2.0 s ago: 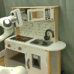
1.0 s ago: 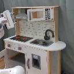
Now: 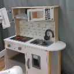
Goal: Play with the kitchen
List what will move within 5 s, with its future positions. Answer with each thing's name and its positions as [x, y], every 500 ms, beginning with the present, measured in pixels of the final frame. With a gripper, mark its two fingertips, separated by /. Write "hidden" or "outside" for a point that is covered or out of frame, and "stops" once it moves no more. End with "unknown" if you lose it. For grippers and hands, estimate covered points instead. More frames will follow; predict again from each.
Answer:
gripper: [11, 12]/[14, 20] [11, 12]/[13, 20] [11, 13]/[13, 21] [12, 14]/[14, 23] [17, 15]/[19, 24] [24, 14]/[26, 23] [30, 14]/[31, 23] [33, 13]/[34, 22] [34, 13]/[35, 22] [35, 17]/[35, 17] [36, 18]/[36, 18]

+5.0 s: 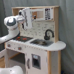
white toy microwave door: [40, 15] [40, 15] [40, 14] [40, 14] [41, 14] [41, 14] [42, 14] stops
gripper: [36, 18]/[36, 18] [35, 18]/[35, 18] [34, 16]/[34, 16] [34, 16]/[34, 16] [34, 16]/[34, 16] [35, 15]/[35, 15] [35, 14]/[35, 14] [30, 12]/[30, 12] [29, 12]/[29, 12] [27, 9]/[29, 16] [19, 11]/[22, 18]

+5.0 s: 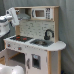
gripper: [19, 11]/[22, 18] [10, 16]/[13, 22] [1, 21]/[4, 27] outside outside outside outside outside outside outside outside

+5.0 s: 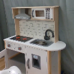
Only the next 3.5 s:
white toy oven door with window: [2, 63] [3, 64] [7, 64] [12, 64] [15, 63] [16, 63] [15, 63] [16, 63]
gripper: outside outside [3, 59]/[4, 66] [11, 58]/[11, 65] [14, 58]/[15, 64] [17, 57]/[17, 63] [14, 57]/[15, 64] [17, 55]/[18, 62]

